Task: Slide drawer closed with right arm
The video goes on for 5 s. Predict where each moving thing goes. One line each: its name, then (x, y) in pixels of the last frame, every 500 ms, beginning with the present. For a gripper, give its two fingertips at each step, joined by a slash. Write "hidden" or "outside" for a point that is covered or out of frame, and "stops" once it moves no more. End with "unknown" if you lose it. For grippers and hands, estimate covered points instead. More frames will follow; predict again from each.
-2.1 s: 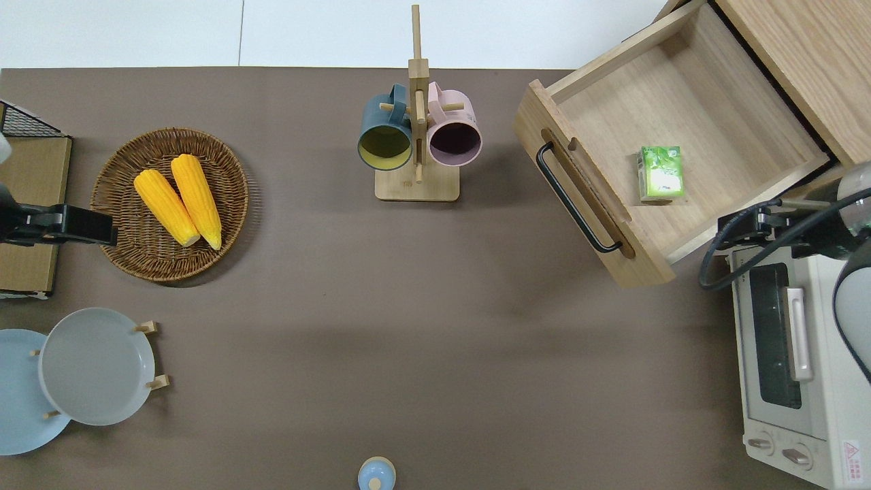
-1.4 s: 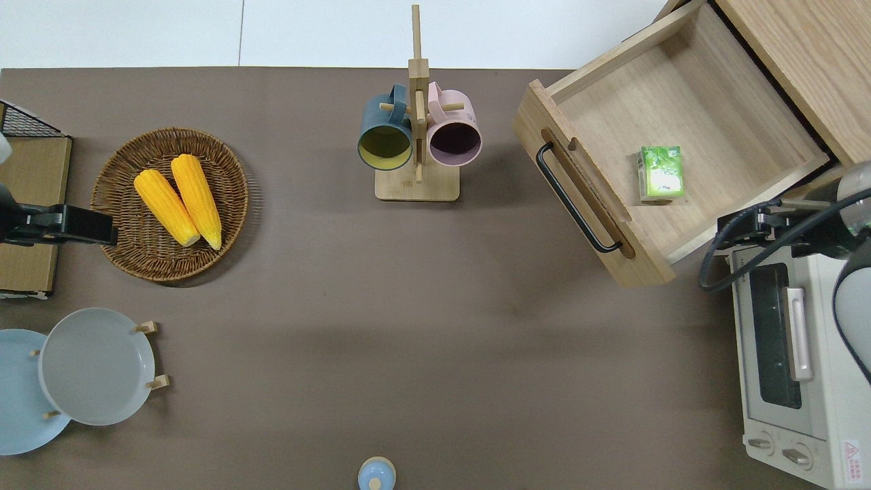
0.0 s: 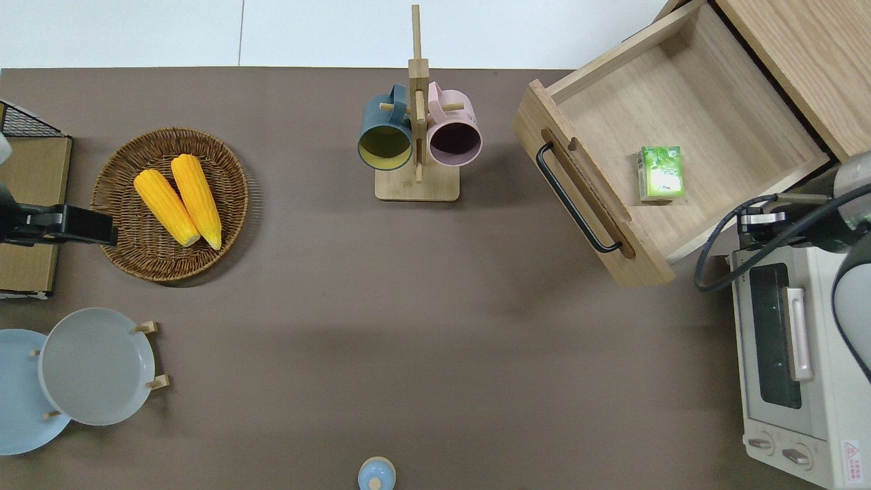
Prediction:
wooden drawer with black handle: (670, 144) (670, 144) (670, 144) (670, 144) (670, 144) (670, 144) (670, 144) (671, 144) (674, 142) (678, 140) (695, 129)
right gripper: (740, 222)/(740, 238) (758, 242)/(758, 258) (775, 261)/(775, 278) (708, 275)/(708, 290) (649, 269)/(648, 283) (567, 248)/(568, 261) (535, 218)/(540, 229) (546, 205)/(551, 216) (559, 197)/(565, 208) (572, 189)/(578, 200) (599, 173)/(604, 184)

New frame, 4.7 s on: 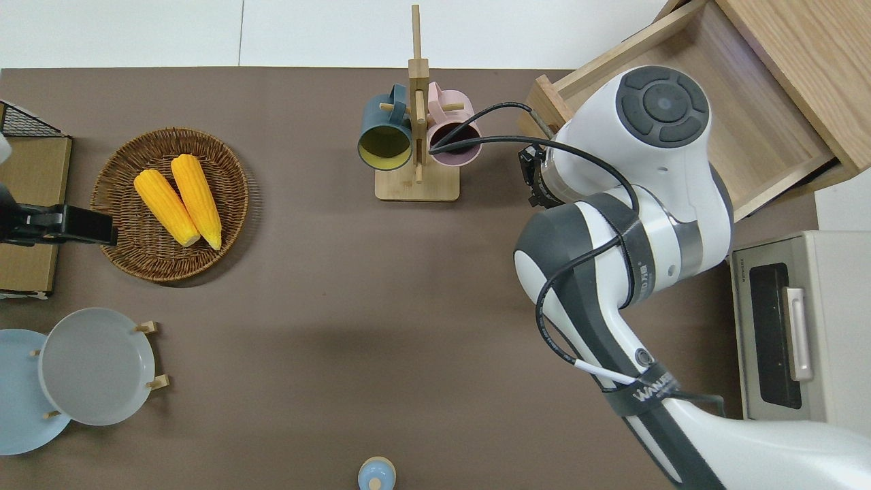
wooden drawer with black handle: (679, 139) (710, 120) (736, 105) (761, 91) (773, 85) (788, 76) stops
right gripper: (578, 185)/(584, 196) (617, 163)/(622, 174) (650, 145)/(655, 156) (686, 131)/(692, 142) (707, 125)/(712, 135) (742, 121)/(747, 132) (744, 120)/(750, 131) (744, 120)/(750, 131) (744, 120)/(750, 131) (738, 125)/(744, 136) (708, 151)/(713, 163)

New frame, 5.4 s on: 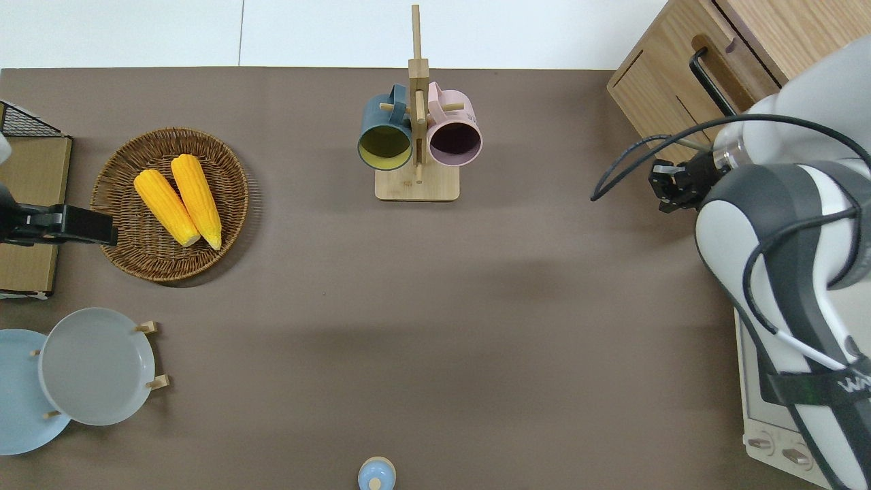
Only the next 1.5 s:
right gripper: (685, 171)/(689, 184) (746, 218)/(748, 235) (758, 232)/(758, 248) (753, 233)/(753, 249)

